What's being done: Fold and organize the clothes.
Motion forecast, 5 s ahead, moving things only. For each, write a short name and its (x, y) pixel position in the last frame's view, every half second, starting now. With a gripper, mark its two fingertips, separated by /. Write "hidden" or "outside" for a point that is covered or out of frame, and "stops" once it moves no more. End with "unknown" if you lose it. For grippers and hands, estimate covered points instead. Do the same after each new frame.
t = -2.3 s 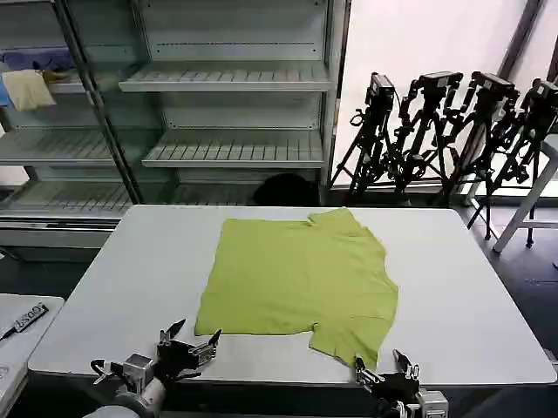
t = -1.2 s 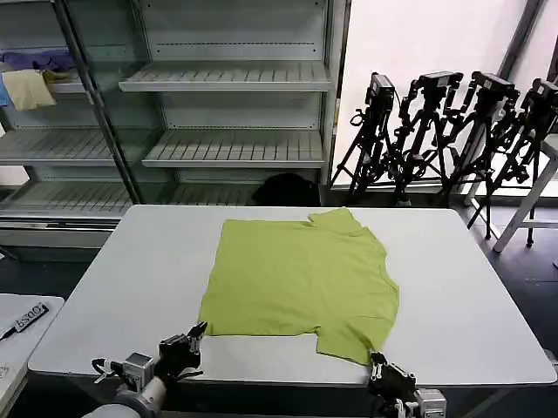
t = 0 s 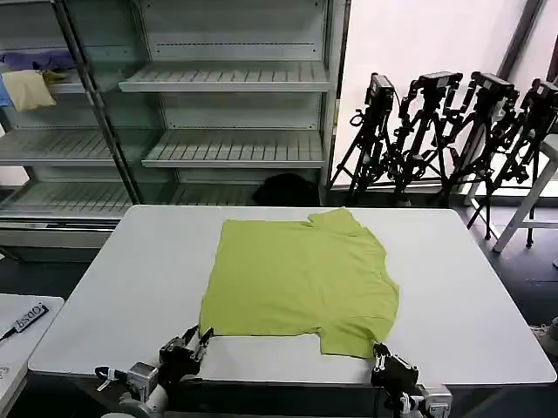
green T-shirt: (304, 280) (305, 277) (305, 270) (303, 258) stops
robot's left gripper: (207, 329)/(207, 329) (206, 319)/(206, 319) (208, 285)/(208, 285) (209, 271)/(209, 271) (211, 271)/(211, 271) (214, 270)/(214, 270) (202, 265)/(229, 271) (196, 256)/(225, 263) (192, 268)/(220, 275) (196, 280)/(224, 287) (206, 289)/(215, 291)
robot's right gripper: (373, 332)/(373, 332) (377, 321)/(377, 321) (373, 279)/(373, 279) (360, 258)/(360, 258) (361, 255)/(361, 255) (359, 252)/(366, 252) (351, 248)/(380, 247) (362, 252)/(391, 252) (372, 265)/(402, 265) (381, 275)/(401, 275) (389, 281)/(389, 281)

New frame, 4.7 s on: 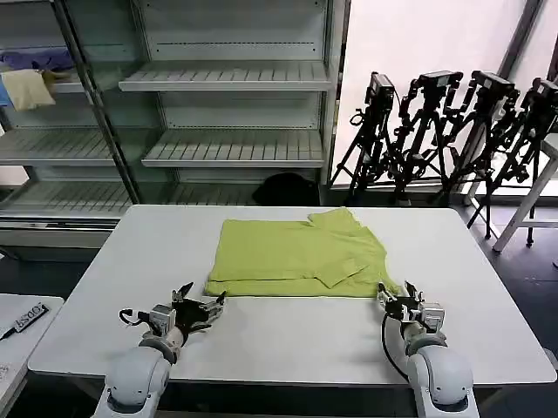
green T-shirt: (303, 256) (302, 257) (302, 257) (297, 259) (290, 273) (282, 291) (277, 300) stops
robot's left gripper: (197, 284)/(225, 290) (212, 290)/(212, 290) (215, 290)/(215, 290) (206, 286)/(206, 286) (193, 307)/(193, 307) (177, 331)/(177, 331) (170, 339)/(178, 340) (147, 335)/(182, 338) (146, 299)/(180, 302) (170, 249)/(199, 256) (176, 240)/(202, 247)
robot's right gripper: (388, 279)/(391, 279) (389, 281)/(389, 281) (387, 280)/(387, 280) (382, 281)/(382, 281) (381, 305)/(381, 305) (377, 325)/(377, 325) (360, 329)/(389, 328) (367, 323)/(401, 322) (354, 286)/(387, 284) (326, 244)/(354, 241) (320, 236)/(346, 233)

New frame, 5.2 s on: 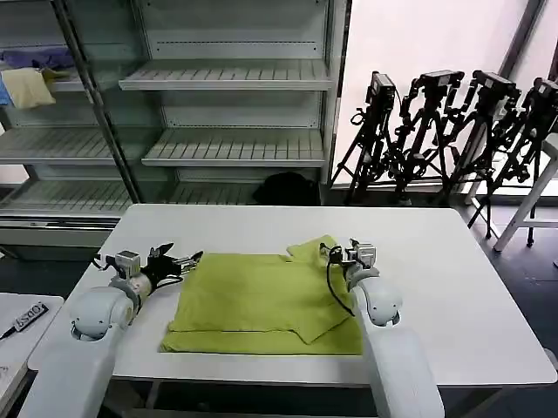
green T-shirt: (276, 301) (276, 301) (276, 301) (276, 301) (274, 300) (271, 298) (270, 299) (269, 307) (269, 314) stops
robot's left gripper: (179, 243)/(204, 250) (185, 249)/(209, 255) (190, 252)/(208, 257) (197, 256)/(205, 258) (202, 258)/(202, 259) (198, 252)/(198, 253) (195, 252)/(195, 252) (195, 270)/(196, 271) (192, 286)/(192, 287) (193, 294)/(193, 294) (178, 295)/(203, 306)
robot's right gripper: (323, 237)/(349, 234) (323, 237)/(348, 235) (322, 240)/(347, 236) (331, 242)/(331, 242) (330, 242)/(330, 242) (331, 234)/(331, 234) (331, 237)/(331, 237) (336, 259)/(336, 259) (341, 274)/(341, 274) (346, 282)/(346, 282) (332, 295)/(362, 289)

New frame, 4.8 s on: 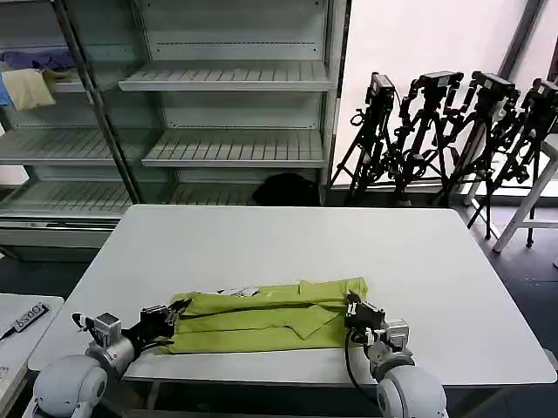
green T-shirt: (269, 317) (269, 318) (269, 319) (271, 320) (271, 320) (271, 320) (271, 320) (264, 319) (253, 317) (217, 309) (220, 307)
robot's left gripper: (191, 299)/(191, 299) (176, 294)/(202, 305) (176, 296)/(202, 306) (163, 283)/(192, 288) (149, 302)/(181, 302) (152, 314)/(184, 311) (175, 318)/(175, 318) (182, 316)/(182, 316) (163, 301)/(163, 301) (112, 262)/(112, 262) (192, 263)/(192, 263)
robot's right gripper: (345, 289)/(345, 289) (338, 298)/(368, 292) (344, 300)/(375, 293) (359, 264)/(393, 260) (366, 239)/(401, 237) (366, 239)/(401, 237) (368, 239)/(402, 238) (373, 238)/(407, 237) (382, 241)/(416, 240) (393, 247)/(428, 246) (394, 254)/(428, 254)

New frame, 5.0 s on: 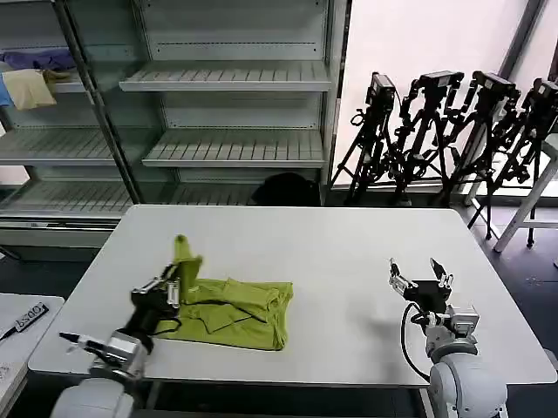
green T-shirt: (220, 307) (235, 312) stops
robot's left gripper: (192, 263)/(192, 263) (265, 291)/(266, 291) (279, 301)/(281, 302) (274, 296)/(302, 312) (282, 292)/(311, 307) (202, 260)/(233, 269) (169, 280)/(199, 286) (178, 293)/(207, 298) (186, 296)/(215, 300) (204, 303)/(205, 303) (207, 305)/(207, 305)
robot's right gripper: (394, 254)/(428, 254) (393, 257)/(427, 257) (391, 260)/(425, 259) (388, 260)/(422, 258) (386, 260)/(420, 257) (380, 257)/(413, 254) (373, 254)/(405, 250) stops

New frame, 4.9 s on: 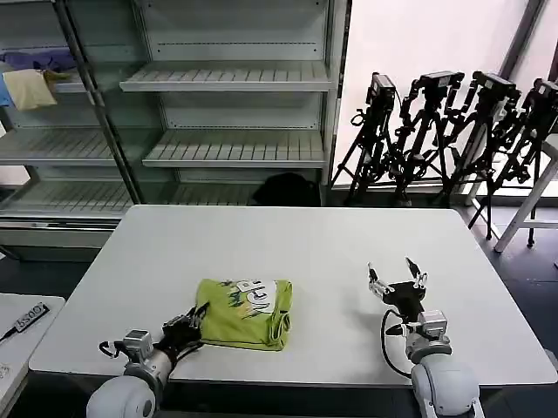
green T-shirt: (241, 313) (225, 311) (157, 288) (156, 278) (211, 294) (229, 300) stops
robot's left gripper: (206, 305)/(207, 305) (193, 298)/(193, 298) (116, 254)/(116, 254) (158, 241)/(158, 241) (256, 280)/(260, 282) (260, 274)/(288, 289) (218, 246)/(250, 257) (167, 250)/(201, 255) (155, 262)/(189, 264) (150, 266)/(184, 267) (147, 267)/(181, 268)
robot's right gripper: (371, 257)/(403, 252) (375, 257)/(407, 252) (380, 259)/(412, 255) (385, 270)/(417, 266) (382, 278)/(414, 274) (351, 280)/(381, 276) (292, 286)/(321, 284) (267, 289)/(294, 292) (265, 292)/(292, 299) (264, 292)/(283, 297) (272, 298)/(272, 298)

